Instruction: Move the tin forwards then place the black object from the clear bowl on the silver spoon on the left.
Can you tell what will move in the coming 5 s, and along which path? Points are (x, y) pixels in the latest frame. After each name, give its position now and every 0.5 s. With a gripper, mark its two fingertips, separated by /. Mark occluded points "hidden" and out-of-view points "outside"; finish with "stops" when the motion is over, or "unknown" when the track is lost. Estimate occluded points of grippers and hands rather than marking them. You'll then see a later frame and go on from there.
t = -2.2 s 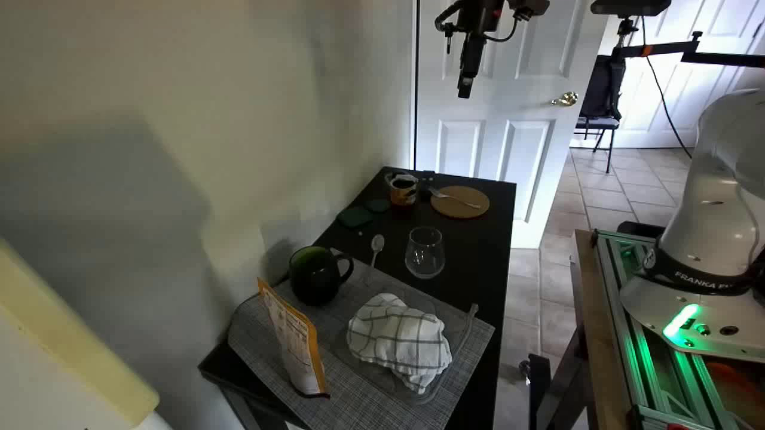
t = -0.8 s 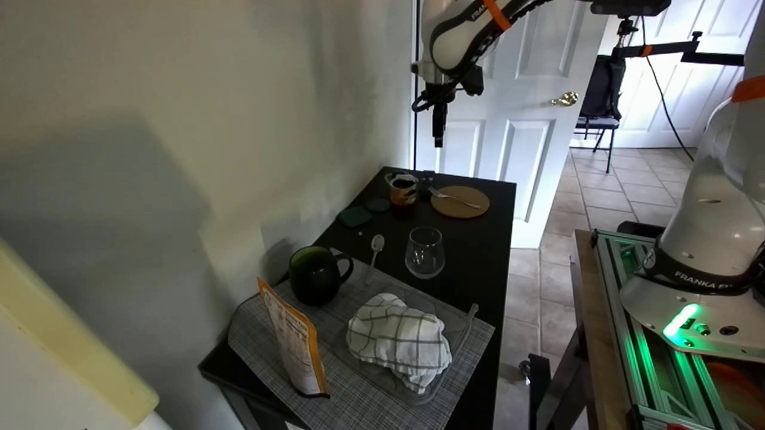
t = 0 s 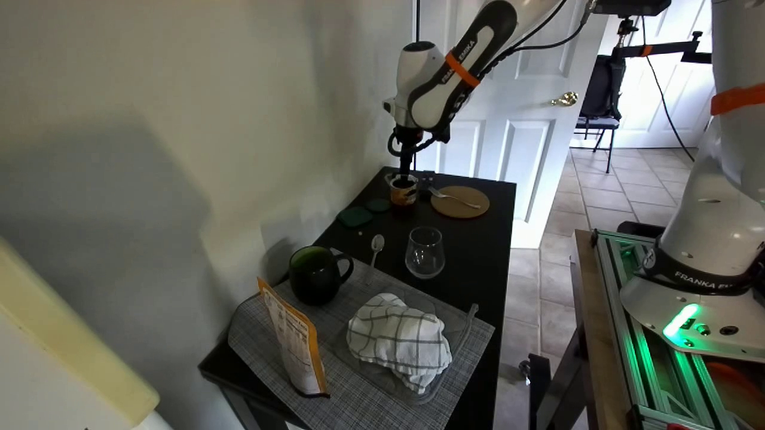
orange-labelled tin: (404, 191) (403, 191) (397, 192) (395, 192) (401, 193) (420, 195) (440, 204) (453, 217) (463, 225) (466, 223) (468, 221)
gripper: (406, 161)/(404, 180) (397, 183)/(395, 198) (391, 189)/(390, 194) (392, 192)/(392, 195) (397, 190)/(397, 193) (417, 192)/(417, 195) (444, 204)/(444, 208) (449, 217)/(449, 220) (467, 226)/(467, 229) (472, 224)/(472, 228) (463, 217)/(463, 220)

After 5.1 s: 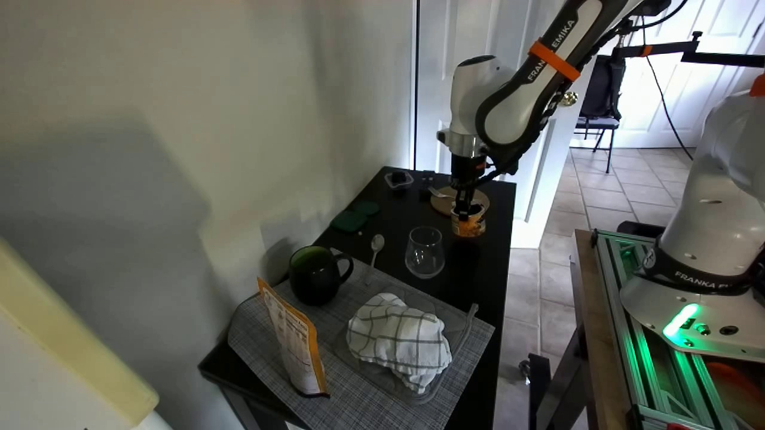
gripper: (464, 217)/(463, 220) (474, 220)/(471, 226) (476, 187)/(470, 206) (464, 131)/(460, 152) (440, 144)/(441, 164) (435, 139)/(434, 158) (419, 136)/(417, 153) (401, 153)/(401, 168) (405, 161)/(404, 176) (400, 160)/(399, 174) (400, 171)/(399, 182)

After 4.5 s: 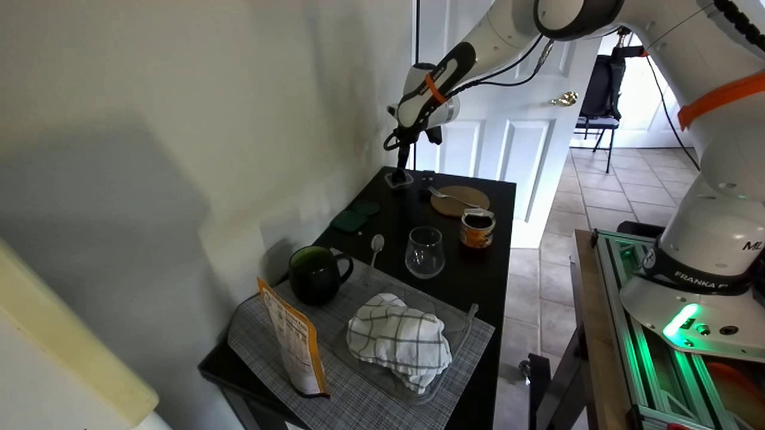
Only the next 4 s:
small black object: (399, 179) (398, 173) (397, 167) (391, 165) (373, 175) (372, 181) (373, 217) (374, 237) (375, 241)
gripper: (400, 159)/(399, 173) (400, 171)/(399, 182) (399, 173)/(399, 179) (394, 157)/(395, 163) (370, 172)/(375, 178) (370, 178)/(377, 183) (362, 217)/(371, 222) (367, 232)/(376, 235) (372, 231)/(380, 234)

